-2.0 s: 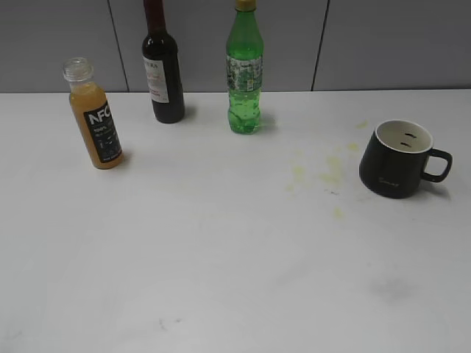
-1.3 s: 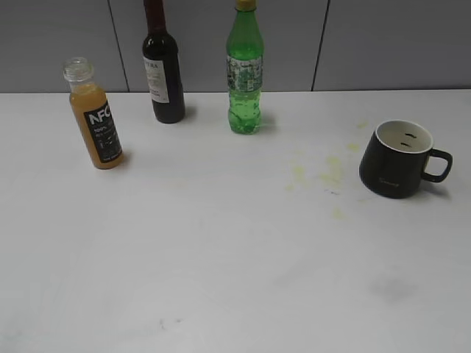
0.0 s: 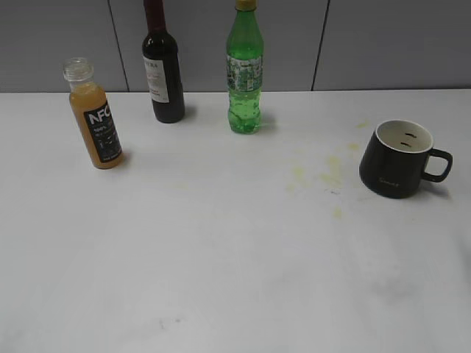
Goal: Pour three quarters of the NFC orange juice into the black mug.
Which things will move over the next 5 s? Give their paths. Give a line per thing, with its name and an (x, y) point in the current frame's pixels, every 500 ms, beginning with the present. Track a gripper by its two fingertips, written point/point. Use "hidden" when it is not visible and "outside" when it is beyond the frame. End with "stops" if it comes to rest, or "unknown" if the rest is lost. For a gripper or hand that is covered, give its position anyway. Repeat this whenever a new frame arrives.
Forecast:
black mug: (401, 159) (401, 159) (401, 159) (401, 159) (401, 159) (400, 158) (400, 157) (399, 157) (398, 156) (396, 155) (392, 154)
robot's right gripper: outside (466, 186)/outside outside (453, 184)/outside (453, 178)/outside (450, 173)/outside (447, 165)/outside (449, 157)/outside (443, 156)/outside (438, 148)/outside (438, 148)/(442, 148)

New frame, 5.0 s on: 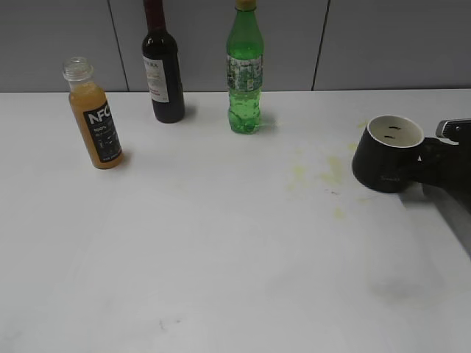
black mug: (392, 154) (350, 148) (308, 143) (244, 170) (236, 187) (234, 192) (232, 195) (225, 196) stops
robot's right gripper: (438, 148)/(442, 148) (437, 140)/(441, 140) (370, 111)/(373, 111) (284, 138)/(288, 137) (273, 154)/(276, 153) (273, 162)/(276, 161) (264, 166)/(279, 163) (257, 167)/(286, 160) (266, 181)/(299, 173) (300, 187)/(341, 176) (310, 201)/(353, 184)

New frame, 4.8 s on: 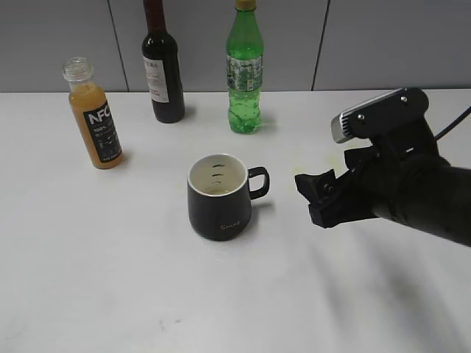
robot's right gripper: (306, 175)/(351, 160) (377, 222)/(424, 199) outside outside stops

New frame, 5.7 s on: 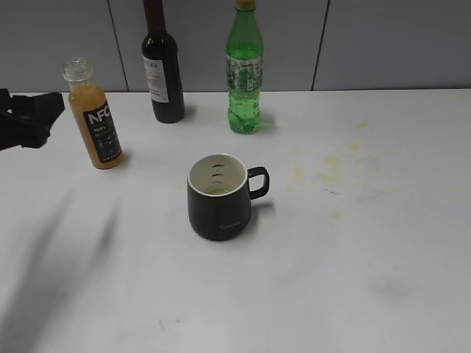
NFC orange juice bottle: (93, 115) (93, 115) (93, 115) (93, 114) (94, 113) (100, 104) (123, 98) (163, 110) (177, 127) (173, 118) (172, 113)
robot's left gripper: (7, 90)/(55, 100) (52, 118)/(94, 127) (72, 114)/(110, 122) (89, 113)/(124, 121) (100, 115)/(126, 122) (104, 115)/(129, 122) (137, 98)/(160, 111) (170, 116)/(189, 136) (180, 122)/(192, 148) (174, 96)/(186, 125) (172, 84)/(182, 113)

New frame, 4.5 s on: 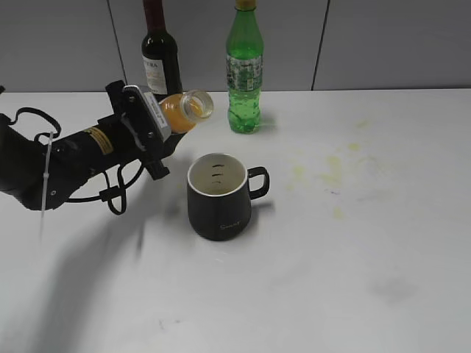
robot's left gripper: (174, 97)/(186, 125) (172, 84)/(182, 113) (173, 81)/(180, 110) (172, 81)/(177, 109) (173, 81)/(176, 109) (175, 81)/(177, 108) (176, 81)/(177, 108) (176, 80)/(176, 106) (177, 80)/(176, 105) (177, 77)/(175, 102) (177, 76)/(175, 101)

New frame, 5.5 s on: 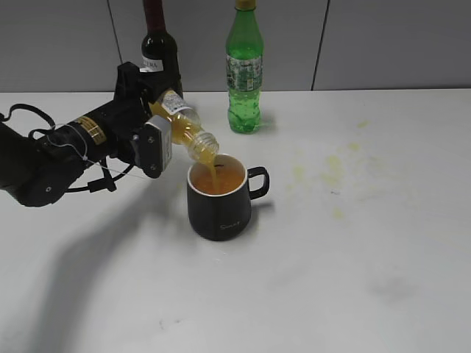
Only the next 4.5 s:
NFC orange juice bottle: (178, 118) (177, 118) (170, 107) (152, 84) (144, 83) (76, 85) (65, 92) (73, 101) stops
robot's left gripper: (177, 76)/(175, 101) (177, 76)/(175, 101) (170, 73)/(181, 103) (162, 81)/(186, 98) (160, 93)/(183, 103) (78, 85)/(105, 90) (77, 102)/(103, 106) (82, 107)/(106, 112) (77, 106)/(111, 113) (78, 106)/(113, 113)

